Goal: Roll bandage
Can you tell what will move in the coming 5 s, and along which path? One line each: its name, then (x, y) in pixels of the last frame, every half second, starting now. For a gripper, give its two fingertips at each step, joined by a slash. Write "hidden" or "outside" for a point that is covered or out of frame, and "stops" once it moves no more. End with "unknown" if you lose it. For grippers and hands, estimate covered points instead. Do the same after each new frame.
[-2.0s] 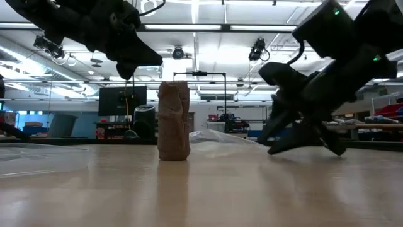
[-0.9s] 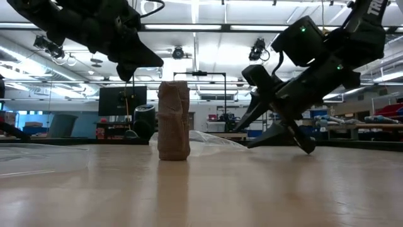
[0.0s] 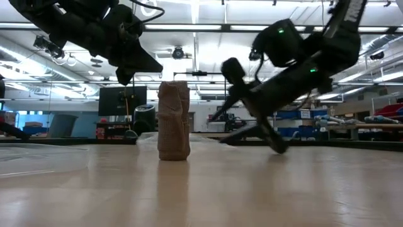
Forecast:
clear plastic zip bag: (183, 142) (171, 141) (171, 141) (171, 141) (172, 140) (171, 139) (167, 137) (171, 137) (182, 111) (194, 84) (201, 61)
robot's left gripper: (161, 69)/(161, 69) (160, 71)/(160, 71) (151, 106)/(151, 106) (166, 129)/(168, 123) (171, 149)/(175, 146) (172, 147)/(172, 147) (174, 100)/(174, 100) (167, 98)/(167, 98) (167, 98)/(167, 98) (176, 75)/(176, 75) (169, 19)/(169, 17)
robot's right gripper: (209, 133)/(220, 151) (192, 122)/(192, 122) (214, 90)/(217, 93) (210, 80)/(214, 86) (210, 76)/(213, 82) (210, 75)/(213, 80) (208, 79)/(212, 84) (202, 121)/(208, 129) (191, 142)/(197, 148) (191, 108)/(191, 108) (219, 29)/(219, 29)

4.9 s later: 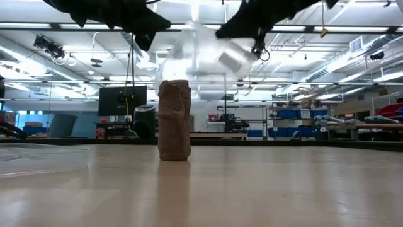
clear plastic zip bag: (203, 63) (196, 59) (195, 57) (198, 51) (203, 42) (200, 18) (203, 21) (204, 24) (202, 29) (201, 32) (203, 36)
robot's left gripper: (170, 25)/(169, 24) (179, 23)/(176, 15) (182, 31)/(180, 25) (183, 24)/(183, 24) (186, 10)/(186, 10) outside outside outside (185, 0)/(185, 0) (182, 3)/(182, 3) (183, 11)/(183, 11)
robot's right gripper: (216, 36)/(216, 36) (212, 29)/(212, 29) (212, 26)/(212, 26) (216, 21)/(216, 22) (261, 25)/(262, 34) outside/(257, 0) outside outside (220, 4)/(220, 4) outside (232, 6)/(232, 6)

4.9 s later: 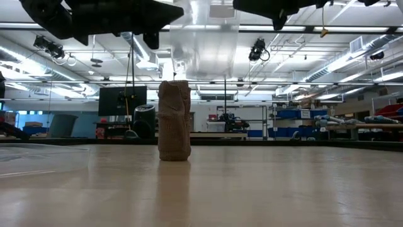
clear plastic zip bag: (205, 37) (199, 35) (197, 33) (201, 31) (204, 29) (203, 29) (204, 24) (205, 21) (205, 21) (203, 23) (207, 33)
robot's left gripper: (182, 10)/(182, 10) (183, 7)/(183, 7) (185, 4)/(185, 4) outside (183, 7)/(183, 7) outside outside outside outside outside outside
robot's right gripper: (232, 6)/(232, 6) (217, 13)/(217, 13) (208, 7)/(208, 8) (205, 15)/(205, 15) (222, 9)/(222, 9) (238, 1)/(241, 12) outside/(246, 7) outside/(238, 1) outside outside outside

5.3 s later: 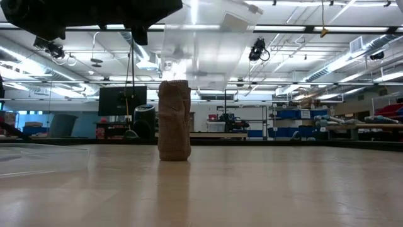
clear plastic zip bag: (207, 43) (198, 47) (186, 48) (184, 48) (183, 48) (179, 48) (200, 52) (201, 57) stops
robot's left gripper: (181, 3)/(181, 3) (182, 10)/(182, 10) (182, 9)/(182, 9) (182, 11)/(182, 11) (181, 9)/(181, 9) (181, 8)/(181, 8) (182, 24)/(182, 24) (184, 26)/(184, 26) stops
robot's right gripper: outside outside (200, 28)/(201, 28) (189, 19)/(193, 29) (183, 35)/(183, 35) (180, 31)/(186, 38) outside/(213, 0) (214, 17)/(221, 35) (186, 98)/(200, 107) (177, 89)/(191, 106) (168, 90)/(186, 105)

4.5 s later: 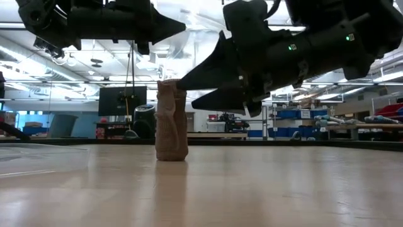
brown bandage roll: (171, 120) (171, 120) (172, 120) (183, 93) (215, 2) (214, 8) (214, 19) (208, 27) (208, 35) (209, 38) (213, 49)
clear plastic zip bag: (201, 57) (201, 57) (201, 57) (201, 59) (199, 63) (187, 60) (178, 58) (169, 55) (168, 51) (167, 48) (177, 48)
robot's left gripper: (185, 26)/(185, 26) (185, 26)/(185, 26) (185, 26)/(185, 26) (185, 28)/(185, 28) (186, 32)/(186, 32) (186, 30)/(186, 30) (186, 26)/(186, 26) (186, 25)/(186, 25) (186, 18)/(186, 18) (185, 7)/(185, 7) (201, 13)/(201, 13)
robot's right gripper: (177, 89)/(191, 106) (168, 90)/(186, 105) (154, 105)/(174, 120) (171, 90)/(174, 92) outside (208, 2)/(209, 3) (212, 18)/(213, 19) (202, 9)/(203, 11) (202, 24)/(203, 26) (204, 33)/(205, 36) (208, 44)/(209, 47)

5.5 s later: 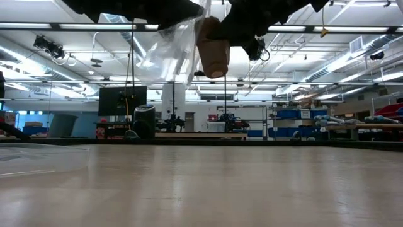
brown bandage roll: (213, 47) (211, 47) (199, 54) (199, 62) (226, 88) (237, 111) (243, 131) (246, 143) stops
clear plastic zip bag: (174, 49) (162, 49) (171, 48) (164, 50) (162, 62) (164, 53) (165, 38) (165, 26) (164, 23) (190, 31) (197, 41)
robot's left gripper: (203, 12)/(203, 12) (204, 22)/(204, 22) (204, 23)/(204, 23) (204, 21)/(204, 21) (179, 15)/(179, 15) (169, 17)/(169, 17) (168, 6)/(168, 6) outside outside outside (168, 12)/(168, 12)
robot's right gripper: (208, 42)/(208, 45) (205, 42)/(205, 45) (193, 57)/(194, 60) (188, 41)/(191, 54) (208, 67)/(208, 69) (244, 124)/(245, 124) (232, 82)/(234, 89) (190, 26)/(194, 38) (182, 35)/(185, 40) (216, 17)/(216, 18) (232, 19)/(231, 20)

